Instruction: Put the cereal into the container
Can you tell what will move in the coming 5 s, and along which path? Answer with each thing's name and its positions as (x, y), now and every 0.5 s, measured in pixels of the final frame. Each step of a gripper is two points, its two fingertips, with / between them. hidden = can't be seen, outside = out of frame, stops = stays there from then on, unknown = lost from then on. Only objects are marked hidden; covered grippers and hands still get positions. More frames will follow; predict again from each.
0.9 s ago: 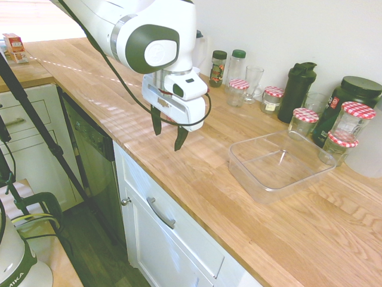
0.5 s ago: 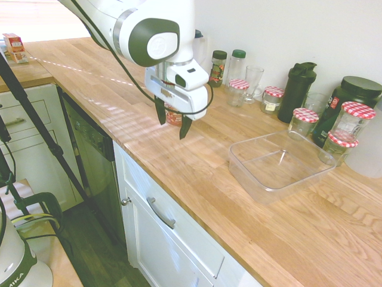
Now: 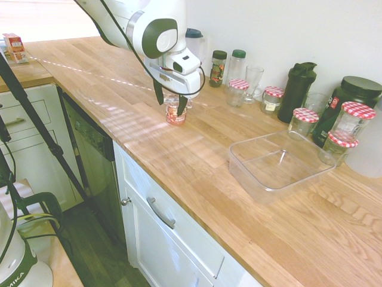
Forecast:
red and white cereal cup: (176, 111) (182, 107) (186, 106) (188, 105) (191, 103) (196, 99) (234, 86) (269, 126) (278, 151) (275, 157) (273, 157)
gripper: (180, 113)/(163, 103) (187, 110)/(170, 101) (193, 111)/(176, 102) (195, 115)/(179, 106) (198, 110)/(181, 102) (197, 105)/(182, 98) (240, 86)/(225, 78) (279, 127)/(263, 116) (286, 159)/(272, 144) (282, 160)/(270, 146) (286, 167)/(273, 152)

